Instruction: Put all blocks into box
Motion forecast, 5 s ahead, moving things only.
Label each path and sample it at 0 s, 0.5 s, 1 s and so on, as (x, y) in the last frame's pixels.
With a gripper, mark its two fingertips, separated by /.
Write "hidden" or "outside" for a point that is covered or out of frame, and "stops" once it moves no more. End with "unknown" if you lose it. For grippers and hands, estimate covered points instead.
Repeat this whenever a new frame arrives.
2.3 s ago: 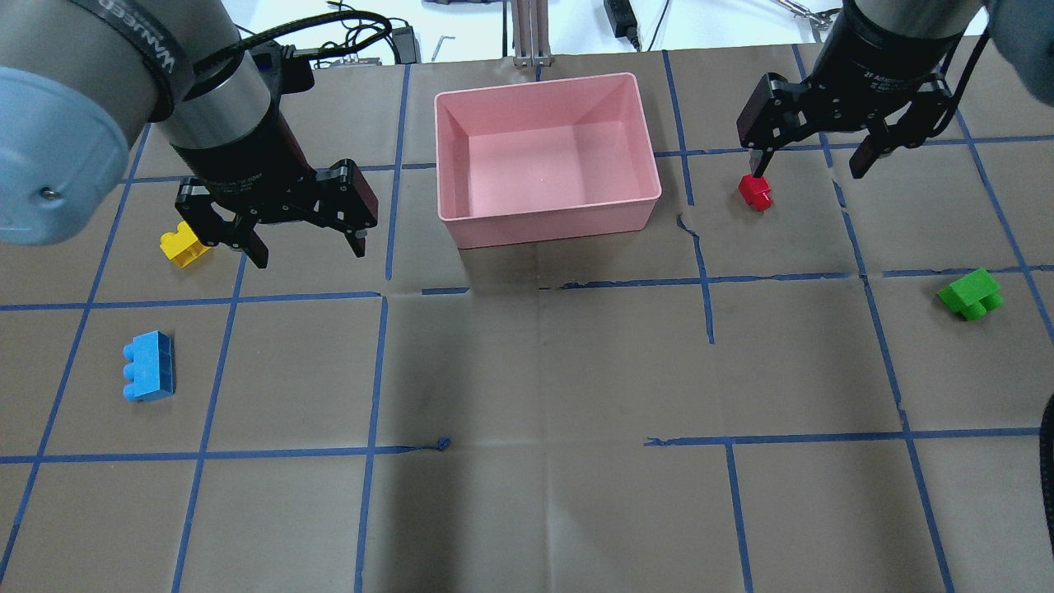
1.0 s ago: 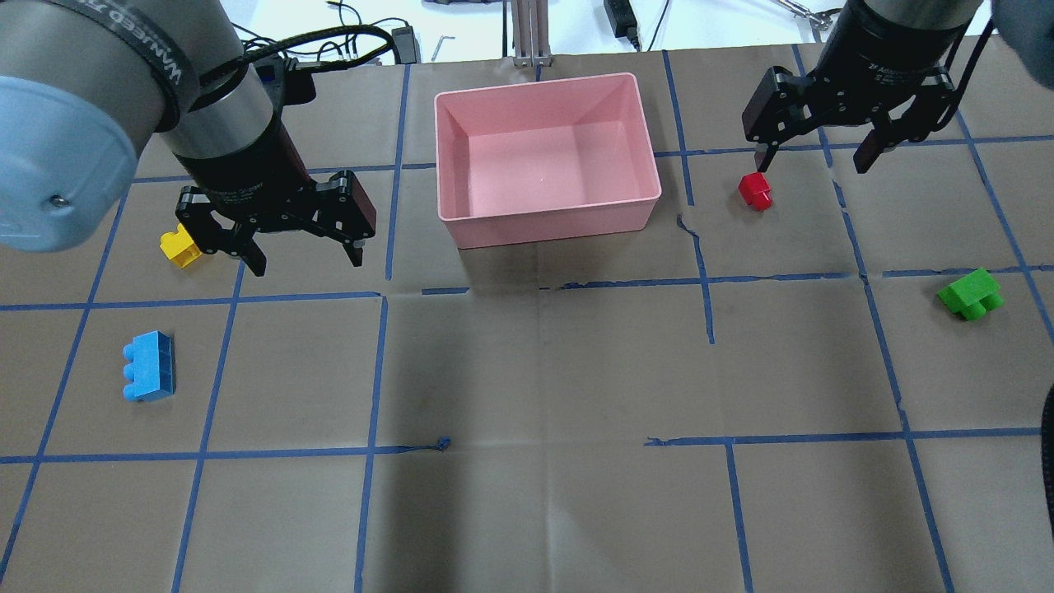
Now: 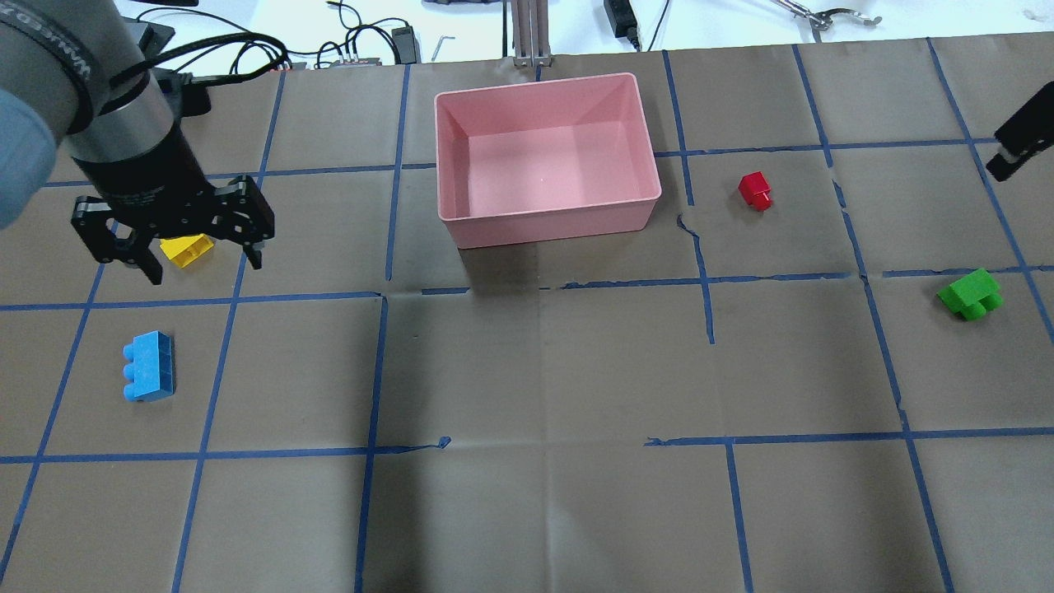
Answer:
blue block: (148, 366) (148, 366) (148, 366) (148, 366) (148, 366) (148, 366) (148, 366) (148, 366) (148, 364) (148, 344) (207, 292)
green block: (970, 295) (970, 295) (970, 295) (970, 295) (970, 295) (970, 295) (970, 295) (970, 295) (972, 292) (993, 245) (1010, 170)
robot's left gripper: (164, 277)/(254, 263) (39, 300)/(124, 278) (67, 309)/(139, 285) (91, 330)/(152, 305) (115, 344)/(173, 324) (125, 359)/(183, 339) (124, 370)/(181, 349) (127, 373)/(182, 354) (133, 367)/(171, 354) (133, 348)/(170, 332) (184, 302)/(219, 279)
robot's right gripper: (997, 174)/outside outside outside (1004, 302)/outside (973, 319)/(1023, 301) (964, 315)/(1012, 296) (953, 313)/(1000, 294) (954, 313)/(997, 295) (962, 307)/(996, 292) (981, 265)/(1017, 248) (995, 186)/(1040, 177)

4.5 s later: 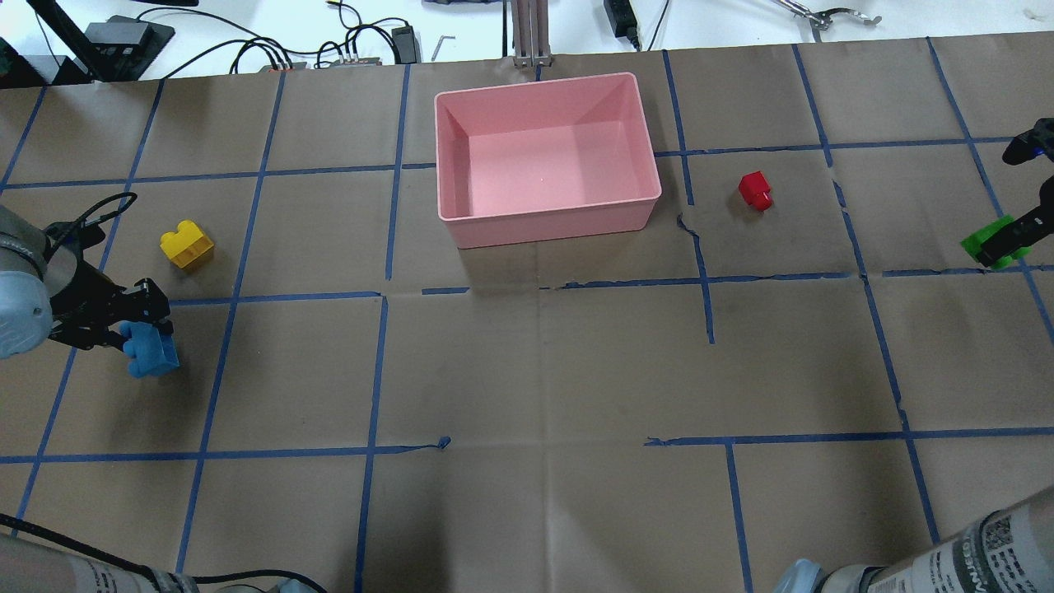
blue block: (148, 343) (211, 289) (313, 224) (417, 157) (462, 162) (498, 178) (519, 188) stops
green block: (995, 242) (1010, 165) (981, 150) (950, 138) (942, 136) (939, 134) (878, 123) (757, 119) (670, 147) (582, 175) (579, 195)
robot's left gripper: (134, 346)/(171, 330) (191, 297)/(225, 274) (296, 222)/(323, 192) (402, 169)/(423, 135) (485, 154)/(504, 120) (462, 155)/(494, 110) (312, 174)/(362, 145) (187, 212)/(244, 211) (156, 213)/(210, 225) (151, 214)/(204, 228) (154, 221)/(198, 240)
robot's right gripper: (983, 260)/(1019, 244) (992, 183)/(1038, 174) (934, 150)/(987, 152) (918, 147)/(972, 150) (917, 148)/(971, 151) (917, 148)/(971, 151) (859, 135)/(912, 139) (696, 111)/(744, 117) (574, 126)/(617, 134) (544, 143)/(593, 152) (549, 125)/(608, 135)

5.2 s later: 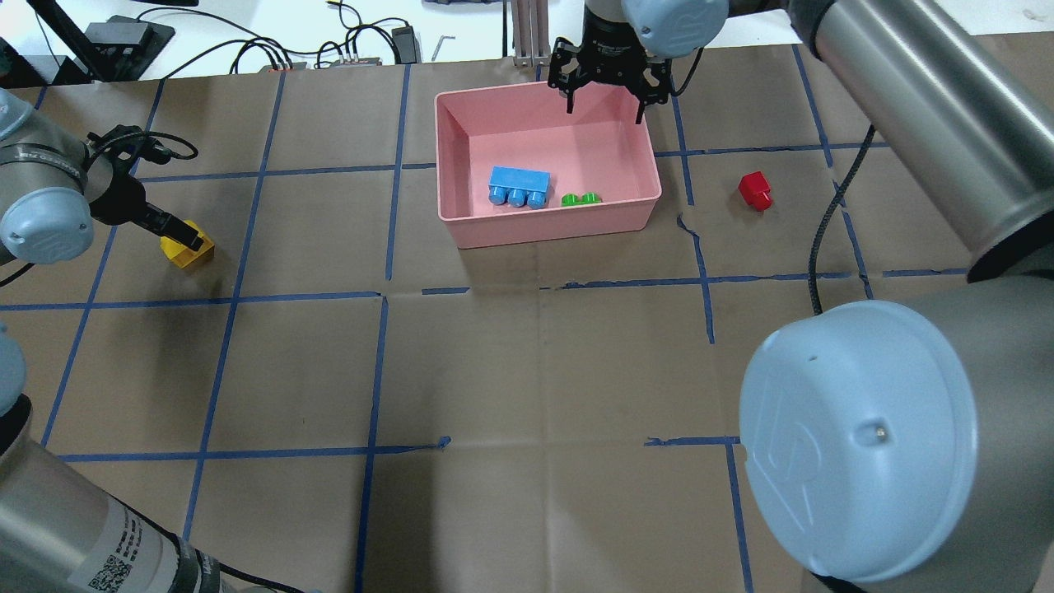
yellow block: (186, 245) (187, 245) (187, 245) (188, 245) (189, 245) (197, 222) (267, 171) (382, 104) (506, 96) (555, 141) (560, 142)
red block: (756, 191) (756, 191) (756, 191) (756, 191) (757, 194) (758, 194) (758, 194) (758, 194) (759, 194) (761, 193) (776, 148)
robot's left gripper: (156, 226)/(198, 244) (160, 238)/(201, 256) (158, 236)/(196, 257) (163, 227)/(201, 250) (177, 232)/(207, 249) (183, 219)/(209, 232) (254, 164)/(285, 167) (368, 103)/(402, 91) (486, 100)/(518, 81) (495, 131)/(544, 102) (415, 116)/(467, 97)
robot's right gripper: (576, 111)/(638, 121) (697, 83)/(766, 88) (783, 100)/(848, 96) (772, 159)/(827, 149) (751, 204)/(800, 189) (743, 212)/(790, 195) (739, 204)/(781, 190) (737, 200)/(773, 189) (742, 202)/(771, 193) (747, 199)/(766, 193) (760, 159)/(779, 154)

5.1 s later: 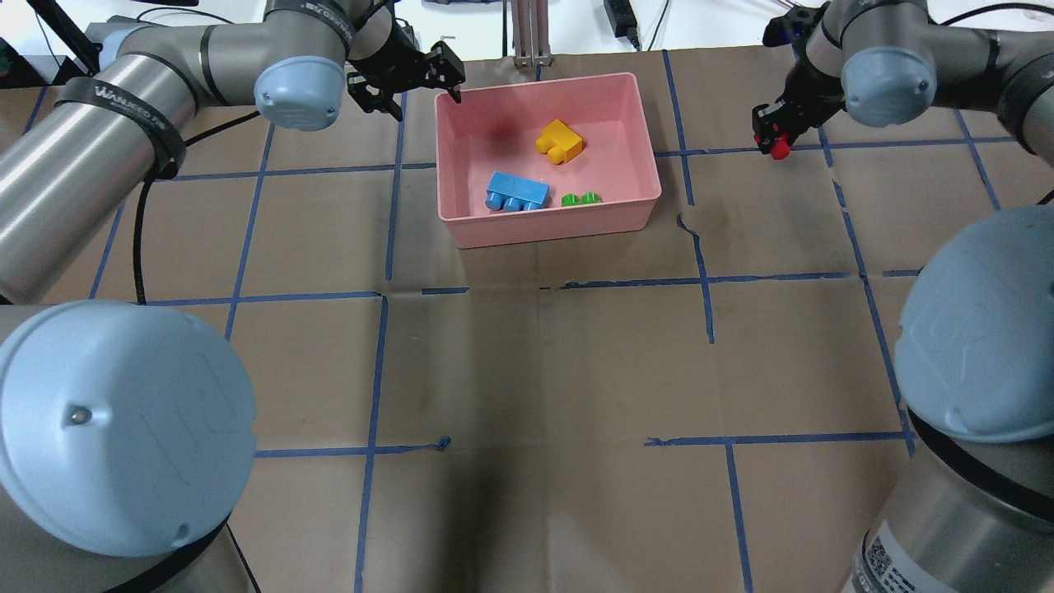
red block: (777, 143) (788, 63) (678, 85) (586, 108) (582, 114) (579, 121) (580, 138) (584, 158) stops
robot's left gripper: (402, 116)/(455, 99) (323, 150)/(389, 143) (282, 226)/(358, 222) (255, 230)/(334, 229) (253, 213)/(331, 217) (251, 209)/(330, 214) stops
robot's right gripper: (763, 149)/(783, 145) (771, 70)/(795, 71) (650, 73)/(674, 78) (569, 120)/(590, 126) (555, 118)/(609, 133) (563, 122)/(622, 135) (578, 153)/(634, 149) (582, 132)/(638, 124) (598, 125)/(657, 124) (677, 111)/(747, 110) (746, 120)/(832, 115)

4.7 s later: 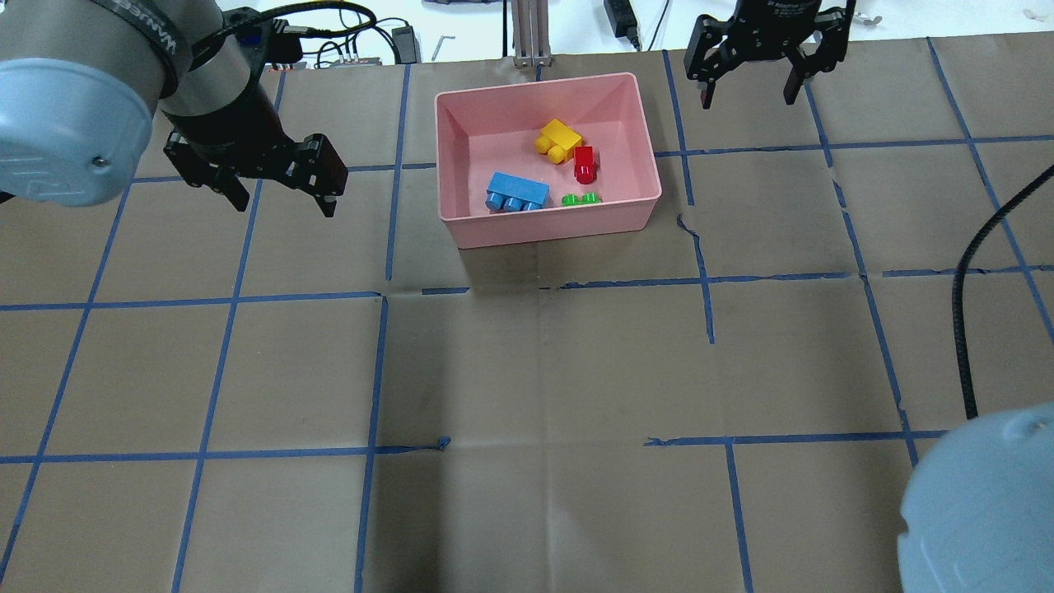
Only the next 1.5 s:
robot's right gripper: (706, 108)/(782, 105) (756, 151)/(846, 145) (750, 183)/(837, 177) (748, 182)/(835, 176)

